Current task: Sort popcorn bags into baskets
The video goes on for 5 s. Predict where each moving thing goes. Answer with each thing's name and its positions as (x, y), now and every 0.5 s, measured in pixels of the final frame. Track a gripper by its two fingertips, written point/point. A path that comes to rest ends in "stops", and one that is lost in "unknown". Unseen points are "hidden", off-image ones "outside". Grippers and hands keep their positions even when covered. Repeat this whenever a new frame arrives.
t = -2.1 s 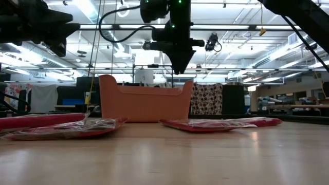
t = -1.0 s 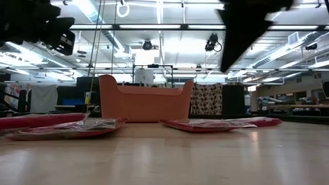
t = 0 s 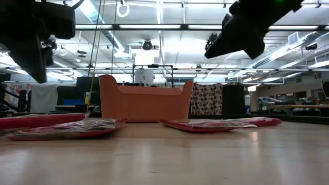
red popcorn bag: hidden hidden hidden hidden hidden hidden (15, 107) (40, 80) (101, 50) (131, 49) (133, 62)
robot's left gripper: (41, 82)/(38, 73) outside outside outside outside outside outside (15, 46)/(14, 46) (102, 14)/(101, 14) (136, 21)/(136, 21) (135, 45)/(134, 45)
robot's right gripper: (207, 56)/(207, 56) (186, 42)/(186, 42) (180, 51)/(180, 51) (177, 55)/(177, 54) (177, 55)/(177, 55) (177, 55)/(177, 55) (192, 49)/(192, 49) stops

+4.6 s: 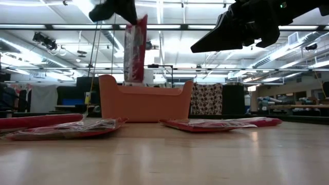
red popcorn bag: (135, 50) (133, 65) (131, 77) hidden hidden hidden hidden hidden hidden hidden hidden
robot's left gripper: (138, 26)/(138, 26) (134, 47)/(133, 47) (145, 56)/(145, 56) (155, 60)/(151, 63) (150, 51)/(146, 51) (114, 43)/(107, 36) (56, 63)/(37, 56) outside outside outside outside
robot's right gripper: (192, 50)/(192, 50) (193, 52)/(193, 52) (194, 54)/(194, 54) (195, 56)/(195, 56) stops

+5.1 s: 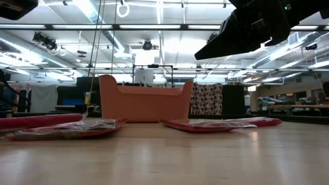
red popcorn bag: (37, 122) (37, 122) (37, 122) (37, 122) (32, 123) (26, 124) (22, 124) (22, 124) (21, 123) (28, 102) (73, 58)
robot's left gripper: outside outside (19, 107)/(5, 112) (22, 114)/(15, 123) (23, 126)/(17, 138) outside outside outside outside outside (77, 37)/(77, 37)

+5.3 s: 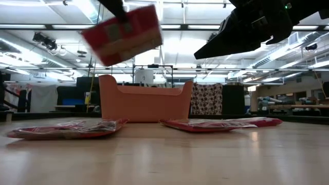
red popcorn bag: (122, 35) (136, 64) (142, 95) stops
red popcorn bag: (67, 129) (67, 129) (67, 129) (67, 129) (67, 129) (67, 129) (79, 127) (100, 123) (120, 118) (130, 101) (138, 80)
robot's left gripper: (128, 23)/(128, 23) (142, 56)/(142, 56) (143, 68)/(142, 68) (123, 71)/(112, 69) (78, 92)/(57, 96) (72, 117)/(51, 126) (71, 124)/(50, 134) (83, 130)/(74, 136) (83, 122)/(82, 123) (119, 62)/(119, 62) (132, 46)/(132, 46)

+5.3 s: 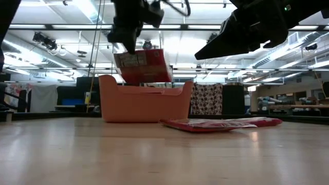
red popcorn bag: (143, 67) (139, 83) (141, 91) stops
red popcorn bag: (204, 125) (204, 125) (204, 125) (204, 125) (204, 125) (204, 125) (204, 125) (204, 125) (204, 125) (205, 124) (211, 123)
robot's left gripper: (132, 55)/(132, 55) (132, 72)/(133, 73) (145, 72)/(144, 74) (138, 75)/(136, 76) (121, 73)/(116, 74) (104, 60)/(98, 58) (92, 50)/(85, 45) (94, 53)/(89, 47) stops
robot's right gripper: (196, 57)/(196, 57) (196, 58)/(196, 58) (205, 63)/(205, 63) (210, 77)/(210, 77) (197, 55)/(199, 59) (172, 61)/(175, 62) (155, 86)/(163, 85) (157, 106)/(166, 102) (162, 108)/(172, 104) (195, 132)/(201, 123) (242, 125)/(245, 113)

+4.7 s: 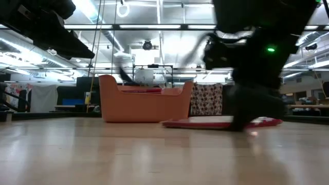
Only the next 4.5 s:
red popcorn bag: (206, 123) (215, 122) (207, 121) (199, 120) (191, 119) (190, 121) (185, 122) (172, 120) (158, 115) (155, 117)
robot's right gripper: (231, 130)/(232, 118) (227, 116)/(229, 104) (264, 123)/(257, 107) (246, 129)/(242, 113) (220, 121)/(220, 108) (208, 119)/(208, 107) (222, 128)/(219, 116) (200, 125)/(199, 114) (185, 118)/(186, 109) (183, 119)/(183, 118)

